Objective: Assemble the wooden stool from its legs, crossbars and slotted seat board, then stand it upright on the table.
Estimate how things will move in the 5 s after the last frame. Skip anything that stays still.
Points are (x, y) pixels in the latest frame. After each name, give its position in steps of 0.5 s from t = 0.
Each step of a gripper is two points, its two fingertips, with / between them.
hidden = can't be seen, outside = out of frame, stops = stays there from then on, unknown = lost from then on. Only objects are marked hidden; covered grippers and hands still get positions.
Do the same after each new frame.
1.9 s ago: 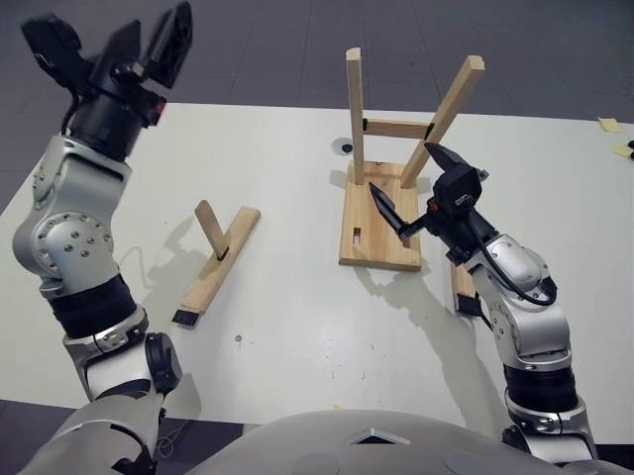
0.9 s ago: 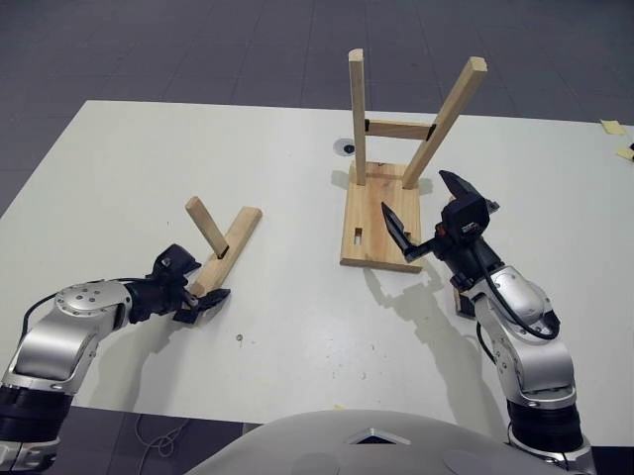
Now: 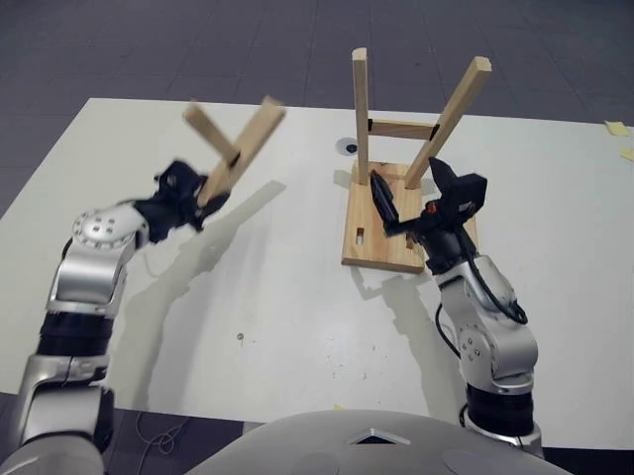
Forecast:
wooden leg with crossbar: (235, 161) (329, 123) (355, 132) (386, 138) (435, 151) (484, 196) (489, 199) (493, 201) (498, 179) (480, 181) (461, 184)
left gripper: (208, 177)/(230, 193) (294, 133)/(310, 164) (314, 145)/(329, 177) (321, 152)/(340, 186) (275, 155)/(312, 186) (212, 138)/(272, 152) (229, 149)/(286, 164) (230, 157)/(287, 171) (234, 158)/(290, 174) (241, 159)/(297, 178) (249, 159)/(304, 181)
right gripper: (371, 170)/(429, 157) (409, 42)/(426, 52) (415, 53)/(430, 67) (432, 67)/(445, 80) (478, 92)/(493, 103) (527, 150)/(543, 157) (535, 155)/(552, 162) (538, 156)/(554, 163) (528, 125)/(546, 131) (500, 131)/(522, 135) (472, 137)/(498, 139)

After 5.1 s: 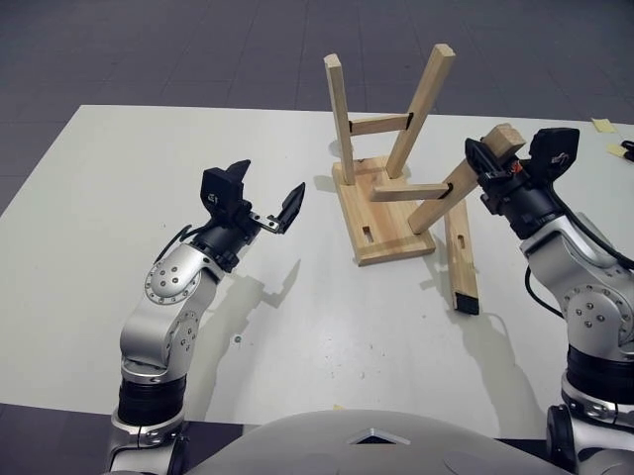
slotted wooden leg: (464, 254) (464, 254) (464, 254) (466, 254) (469, 254) (472, 251) (535, 127) (481, 49) (352, 90) (349, 94) (347, 98)
left gripper: (251, 159)/(305, 182) (255, 165)/(308, 189) (260, 170)/(310, 196) (263, 176)/(313, 202) (266, 182)/(317, 207) (265, 182)/(316, 205) (229, 92)/(286, 97) (217, 0)/(272, 0) (275, 1)/(322, 1) (285, 7)/(324, 6) (296, 13)/(326, 11)
right gripper: (467, 139)/(493, 140) (503, 101)/(528, 109) (539, 63)/(563, 79) (504, 149)/(530, 155) (470, 236)/(498, 230) (460, 262)/(486, 253) (517, 136)/(554, 133) (464, 29)/(518, 23) (357, 146)/(394, 114) (356, 148)/(398, 111) (354, 150)/(402, 108)

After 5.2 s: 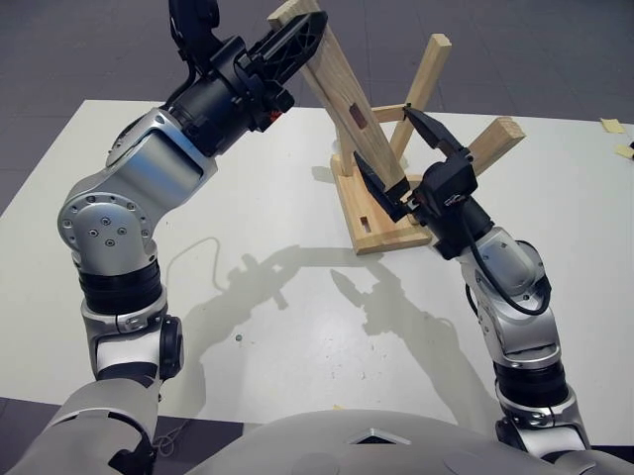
wooden stool seat with two legs: (381, 165) (373, 163) (365, 162) (360, 165) (360, 166) (362, 168) (363, 170) (363, 170) (362, 170) (360, 168) (356, 166)
wooden leg with crossbar: (457, 175) (434, 179) (404, 185) (372, 194) (370, 196) (367, 199) (366, 200) (365, 200) (364, 200) (359, 197) (353, 193)
slotted wooden leg: (346, 100) (285, 88) (238, 85) (242, 106) (251, 130) (263, 148) (266, 140) (280, 150) (280, 150) (282, 148) (278, 144)
left gripper: (300, 16)/(327, 13) (238, 8)/(264, 6) (192, 11)/(218, 9) (202, 44)/(235, 44) (215, 71)/(246, 72) (225, 91)/(255, 90) (220, 84)/(251, 81) (238, 97)/(267, 94) (241, 99)/(271, 97) (245, 97)/(275, 95) (243, 92)/(273, 91)
right gripper: (354, 151)/(403, 107) (417, 122)/(476, 99) (461, 102)/(525, 96) (410, 137)/(456, 114) (366, 173)/(392, 137) (367, 177)/(384, 153) (365, 176)/(384, 152) (363, 175)/(381, 152) (362, 175)/(380, 151) (353, 173)/(371, 149) (348, 165)/(368, 144)

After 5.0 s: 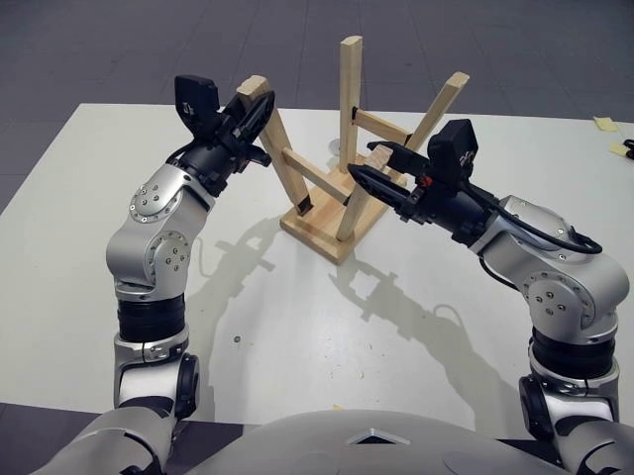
wooden stool seat with two legs: (356, 166) (356, 167) (356, 168) (356, 168) (355, 168) (355, 167) (355, 167) (355, 168) (354, 168) (354, 168) (369, 171)
wooden leg with crossbar: (353, 193) (352, 192) (354, 191) (354, 190) (353, 190) (353, 189) (353, 189) (352, 191) (351, 191) (351, 191) (374, 200)
slotted wooden leg: (278, 144) (279, 140) (281, 139) (281, 138) (280, 137) (279, 137) (279, 137) (278, 141) (277, 142) (277, 142) (295, 151)
left gripper: (243, 92)/(273, 91) (248, 90)/(278, 90) (254, 87)/(285, 89) (254, 85)/(285, 87) (253, 82)/(283, 85) (252, 79)/(281, 83) (248, 80)/(278, 83) (244, 85)/(274, 87) (245, 85)/(273, 90) (246, 84)/(272, 89) (267, 92)/(294, 99)
right gripper: (348, 165)/(368, 144) (348, 161)/(368, 142) (351, 159)/(371, 141) (351, 157)/(372, 140) (350, 156)/(371, 139) (350, 154)/(371, 139) (350, 154)/(371, 139) (349, 155)/(371, 139) (348, 155)/(370, 139) (348, 155)/(369, 139) (352, 168)/(379, 155)

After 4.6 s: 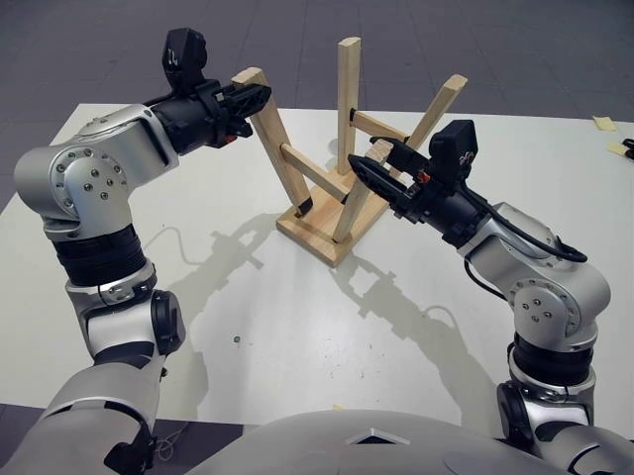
wooden stool seat with two legs: (354, 168) (372, 171) (374, 171) (376, 171) (376, 171) (376, 171) (372, 176) (370, 178) stops
wooden leg with crossbar: (351, 191) (379, 202) (382, 203) (384, 204) (385, 205) (382, 205) (380, 206) (378, 206) stops
slotted wooden leg: (276, 142) (300, 153) (298, 151) (295, 148) (293, 145) (294, 143) (298, 150) (296, 150) (291, 149) (289, 151) (289, 155)
left gripper: (247, 83)/(271, 89) (272, 94)/(299, 102) (270, 93)/(297, 100) (267, 92)/(294, 98) (263, 90)/(291, 95) (262, 87)/(292, 92) (269, 94)/(298, 99) (266, 94)/(295, 99) (261, 91)/(289, 96) (258, 93)/(287, 98) (257, 99)/(286, 104)
right gripper: (348, 155)/(369, 139) (353, 171)/(381, 159) (358, 155)/(389, 143) (363, 139)/(396, 127) (395, 140)/(424, 113) (385, 180)/(407, 156) (385, 184)/(403, 163) stops

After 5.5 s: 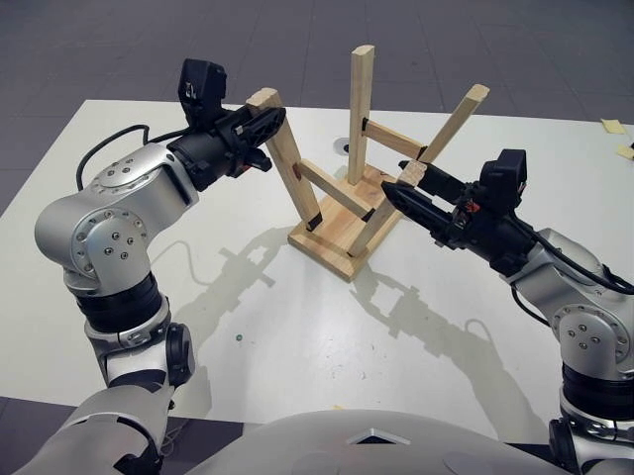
slotted wooden leg: (289, 159) (291, 163) (293, 166) (292, 171) (292, 175) (291, 175) (293, 172) (296, 169) stops
left gripper: (257, 104)/(285, 109) (260, 108)/(289, 114) (263, 113)/(292, 119) (263, 119)/(292, 125) (264, 125)/(293, 131) (262, 124)/(290, 130) (264, 121)/(292, 126) (268, 119)/(296, 124) (268, 118)/(296, 123) (267, 117)/(295, 122) (266, 113)/(295, 117)
right gripper: (381, 183)/(399, 163) (380, 190)/(399, 169) (378, 196)/(398, 173) (378, 197)/(397, 174) (380, 198)/(400, 174) (394, 169)/(415, 146) (383, 99)/(410, 80) (334, 131)/(362, 108) (313, 158)/(341, 127) (304, 173)/(333, 136) (314, 164)/(343, 136)

